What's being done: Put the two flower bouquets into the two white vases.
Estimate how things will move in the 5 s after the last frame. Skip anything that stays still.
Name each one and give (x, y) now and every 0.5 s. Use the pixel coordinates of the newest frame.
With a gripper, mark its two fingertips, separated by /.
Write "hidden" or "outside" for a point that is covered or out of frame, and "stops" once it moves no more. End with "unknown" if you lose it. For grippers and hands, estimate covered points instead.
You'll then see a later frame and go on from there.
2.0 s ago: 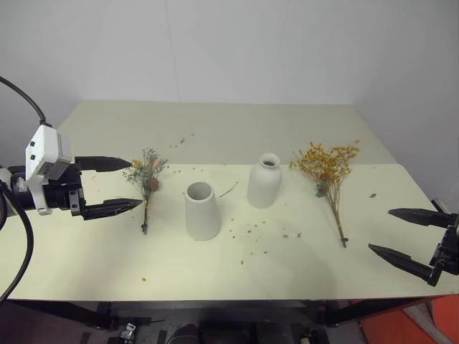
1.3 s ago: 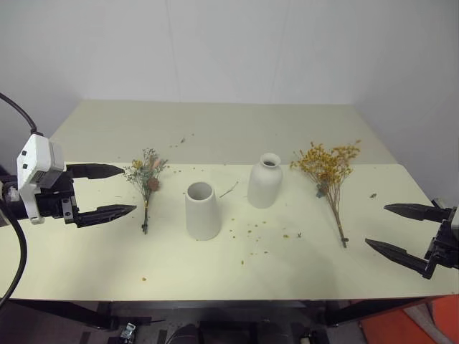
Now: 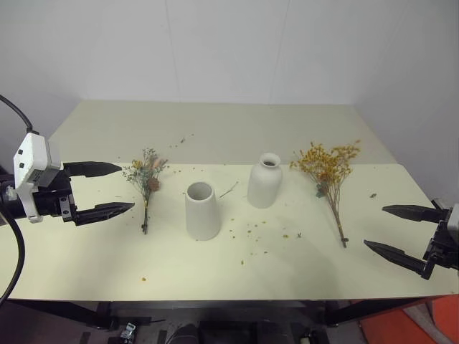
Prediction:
left gripper: (122, 168)/(135, 204) (123, 169)/(135, 205) (123, 169)/(136, 204) (125, 165)/(138, 201) (129, 164)/(141, 201) (131, 164)/(142, 200) (132, 164)/(143, 200) (130, 160)/(139, 196) (132, 161)/(140, 197) (162, 137)/(166, 177) (240, 133)/(234, 172)
right gripper: (382, 209)/(364, 241) (382, 209)/(364, 241) (382, 209)/(364, 241) (383, 210)/(364, 242) (385, 211)/(366, 243) (386, 211)/(367, 243) (388, 211)/(367, 244) (390, 212)/(368, 244) (390, 211)/(367, 243) (383, 206)/(360, 235) (369, 189)/(343, 210)

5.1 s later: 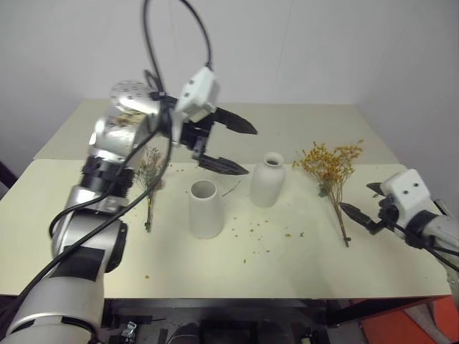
yellow dried flower bouquet: (328, 179) (331, 178) (346, 159) (378, 113) (410, 66) (378, 29) (326, 30) (298, 48) (290, 70) (287, 93) (284, 112)
left gripper: (257, 133)/(249, 173) (289, 158)/(279, 193) (295, 165)/(287, 197) (280, 145)/(277, 178) (265, 125)/(268, 159) (216, 126)/(221, 156) (207, 137)/(213, 164) (208, 134)/(215, 162) (206, 132)/(214, 160) (206, 134)/(213, 162) (205, 136)/(213, 163)
right gripper: (366, 185)/(339, 204) (355, 191)/(330, 203) (356, 182)/(334, 190) (372, 151)/(358, 155) (387, 120)/(382, 120) (343, 70)/(339, 70) (287, 77)/(283, 76) (266, 98)/(261, 97) (266, 118)/(258, 119) (273, 118)/(249, 125) (275, 126)/(246, 138)

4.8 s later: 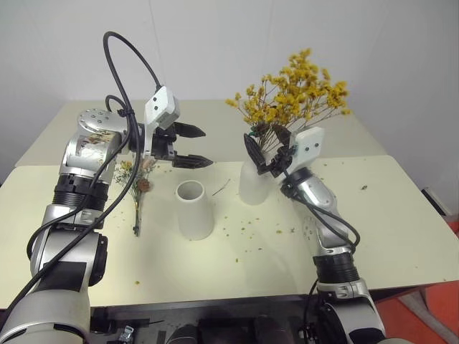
yellow dried flower bouquet: (285, 109) (282, 117) (279, 124) (275, 125) (269, 125) (267, 127) (269, 128) (275, 128) stops
green bouquet with pine cone: (138, 183) (138, 183) (138, 183) (141, 183) (142, 182) (142, 182) (142, 182) (148, 181) (150, 179) (146, 162) (143, 72)
left gripper: (206, 135)/(214, 162) (205, 138)/(213, 165) (204, 142)/(212, 169) (203, 145)/(211, 172) (189, 147)/(199, 172) (156, 142)/(173, 166) (129, 184)/(151, 196) (132, 188)/(152, 192) (146, 193)/(153, 195) (148, 173)/(152, 176) (152, 91)/(156, 92)
right gripper: (273, 125)/(244, 134) (278, 128)/(248, 143) (283, 132)/(253, 152) (284, 137)/(258, 157) (299, 147)/(279, 172) (336, 155)/(318, 196) (296, 162)/(286, 202) (286, 173)/(276, 210) (290, 173)/(278, 212) (294, 172)/(282, 210) (298, 163)/(280, 198)

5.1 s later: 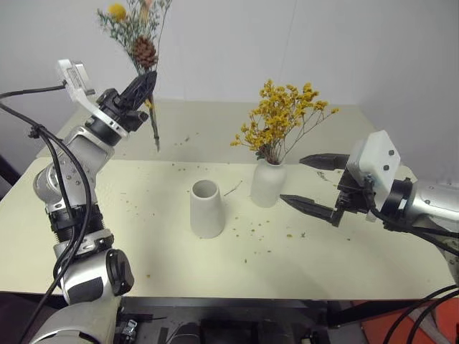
green bouquet with pine cone: (142, 50) (178, 43) (189, 63) (198, 76) (206, 88) (211, 100) (209, 129) (207, 157) (207, 175) stops
left gripper: (153, 72)/(157, 72) (188, 64)/(192, 64) (199, 90)/(203, 90) (203, 106)/(207, 107) (207, 123)/(211, 124) (205, 131)/(210, 135) (191, 130)/(189, 141) (177, 128)/(168, 146) (147, 131)/(138, 155) (125, 167)/(122, 192) (120, 182)/(118, 207)
right gripper: (299, 161)/(280, 196) (296, 157)/(273, 191) (295, 163)/(270, 196) (294, 164)/(270, 198) (293, 166)/(270, 200) (293, 167)/(270, 201) (294, 168)/(271, 201) (294, 169)/(272, 201) (310, 174)/(287, 206) (356, 191)/(335, 224) (371, 196)/(350, 230)

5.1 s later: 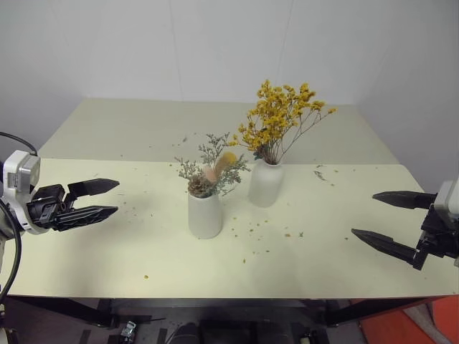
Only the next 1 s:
left gripper: (120, 183)/(118, 209) (123, 181)/(123, 206) (126, 178)/(126, 204)

